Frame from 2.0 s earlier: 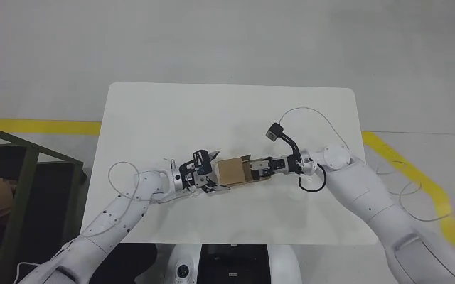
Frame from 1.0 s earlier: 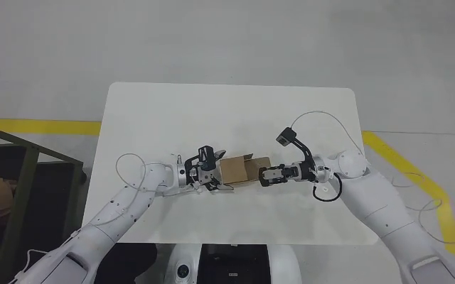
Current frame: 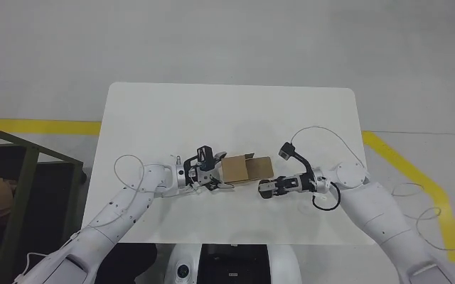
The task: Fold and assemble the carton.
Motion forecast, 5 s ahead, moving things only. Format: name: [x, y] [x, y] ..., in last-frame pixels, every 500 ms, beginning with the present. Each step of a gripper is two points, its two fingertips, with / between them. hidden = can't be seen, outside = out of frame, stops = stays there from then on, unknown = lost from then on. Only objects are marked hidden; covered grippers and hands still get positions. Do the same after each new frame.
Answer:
brown cardboard carton: [245, 169] [246, 168] [246, 168] [246, 168] [246, 168] [250, 171] [253, 174] stops
robot's left gripper: [225, 153]/[233, 189] [226, 154]/[233, 189] [228, 156]/[234, 189] [229, 156]/[235, 191] [230, 157]/[235, 191] [231, 157]/[236, 191] [232, 157]/[237, 192] [232, 158]/[237, 194] [237, 162]/[240, 197] [239, 163]/[242, 190] [237, 164]/[240, 191]
robot's right gripper: [259, 188]/[259, 190] [257, 182]/[257, 182] [255, 178]/[255, 178] [256, 176]/[256, 176] [261, 165]/[261, 165] [251, 170]/[251, 170] [246, 173]/[246, 173] [245, 174]/[245, 174] [246, 174]/[246, 174] [247, 175]/[247, 175] [275, 155]/[275, 156]

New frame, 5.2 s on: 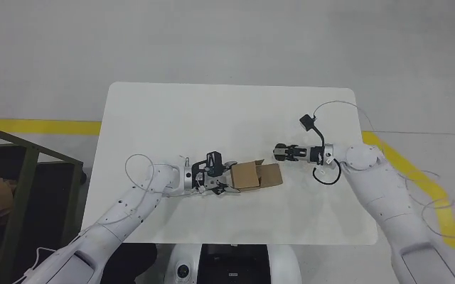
brown cardboard carton: [254, 176] [254, 176] [254, 176] [253, 176] [253, 175] [253, 175] [251, 174] [249, 174] [247, 174] stops
robot's right gripper: [272, 151]/[272, 151] [262, 162]/[263, 162] [254, 171]/[254, 171] [249, 174]/[249, 174] [249, 173]/[249, 173] [275, 157]/[275, 157] [280, 166]/[280, 166] [269, 172]/[269, 172] [263, 175]/[263, 175] [259, 175]/[260, 177] [260, 171]/[261, 173]

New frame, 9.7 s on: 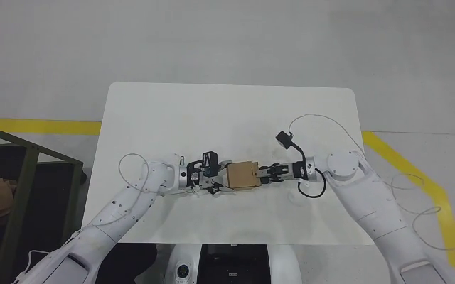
robot's left gripper: [232, 163]/[235, 191] [233, 164]/[235, 192] [233, 164]/[235, 192] [232, 164]/[234, 192] [232, 164]/[235, 192] [232, 164]/[234, 192] [232, 163]/[234, 192] [232, 163]/[234, 191] [225, 152]/[230, 192] [210, 137]/[220, 179] [187, 117]/[205, 150]
robot's right gripper: [255, 174]/[257, 175] [255, 173]/[257, 174] [251, 174]/[253, 175] [255, 171]/[257, 172] [253, 173]/[254, 173] [256, 172]/[256, 172] [255, 181]/[255, 181] [253, 181]/[253, 181] [264, 170]/[264, 170] [268, 150]/[270, 150] [289, 124]/[299, 118]

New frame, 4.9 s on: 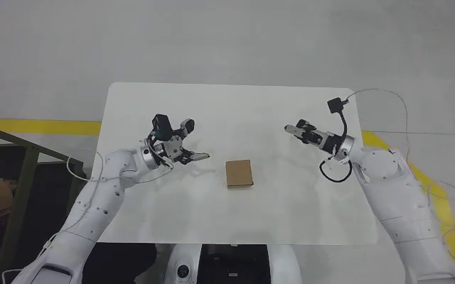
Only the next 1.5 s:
robot's left gripper: [193, 121]/[209, 157] [177, 107]/[196, 135] [153, 97]/[176, 121] [147, 98]/[171, 120]
robot's right gripper: [286, 128]/[293, 125] [293, 104]/[311, 90] [300, 92]/[326, 77] [301, 91]/[326, 77]

